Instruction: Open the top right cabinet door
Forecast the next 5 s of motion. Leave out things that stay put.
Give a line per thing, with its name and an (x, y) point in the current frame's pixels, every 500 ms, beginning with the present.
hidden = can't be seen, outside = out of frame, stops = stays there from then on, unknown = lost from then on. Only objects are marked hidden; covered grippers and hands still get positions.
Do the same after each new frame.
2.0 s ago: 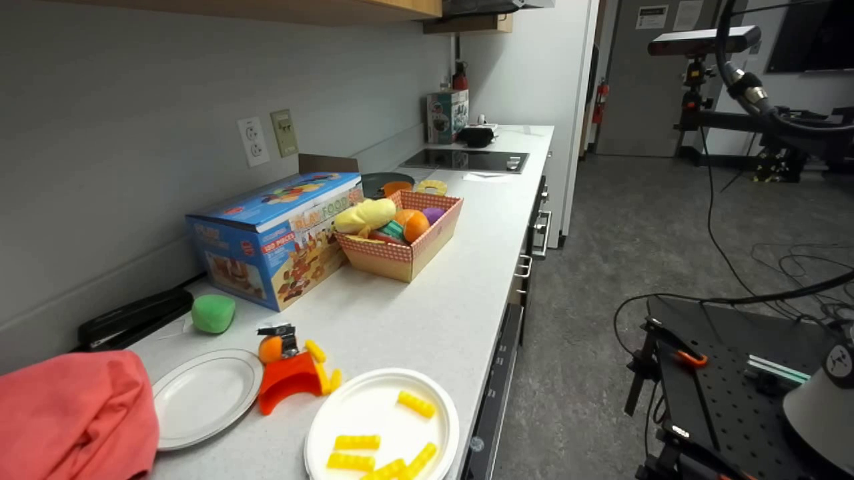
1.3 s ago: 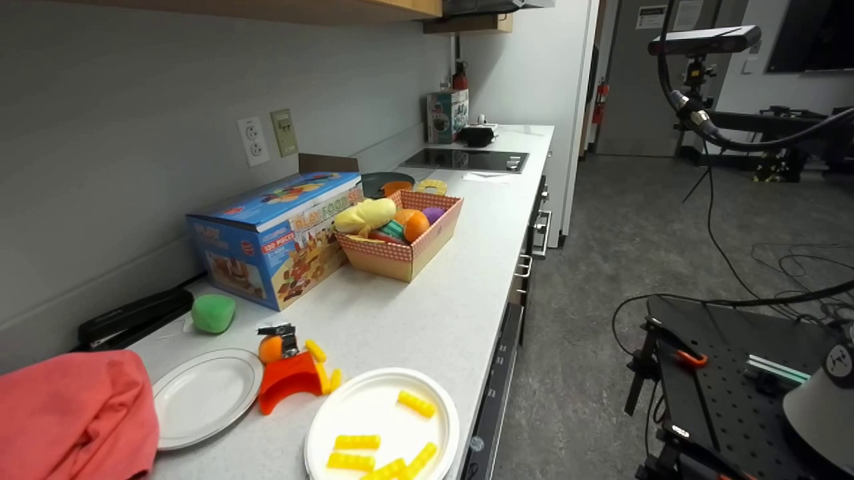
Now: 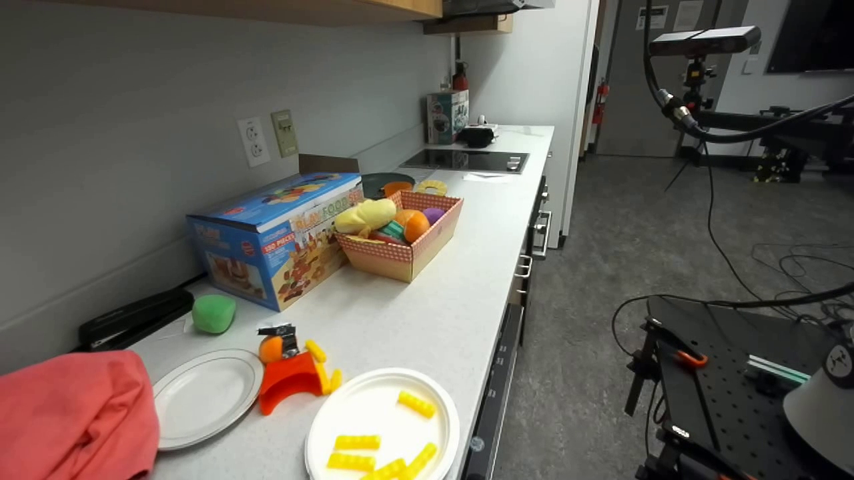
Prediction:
wooden cabinet door: (415, 5) (423, 5) (431, 5) (452, 5) (466, 5) stops

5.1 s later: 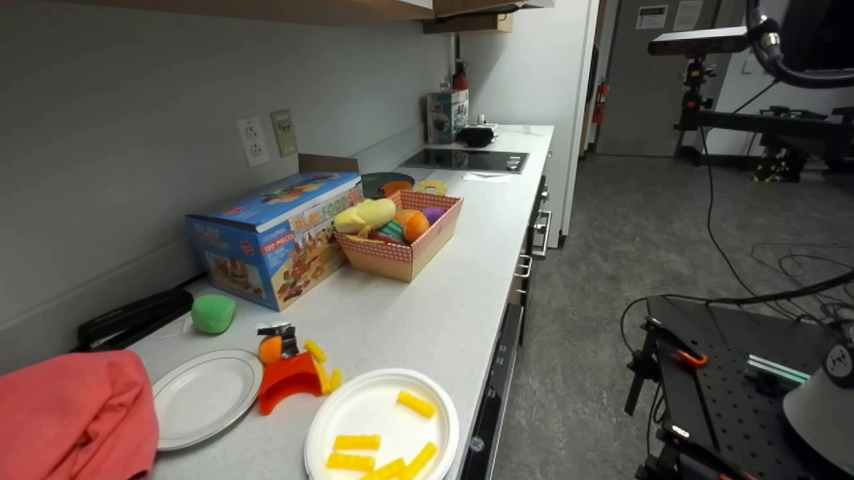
wooden cabinet door: (468, 5) (472, 5) (477, 5) (482, 5) (488, 5) (495, 5) (502, 5) stops

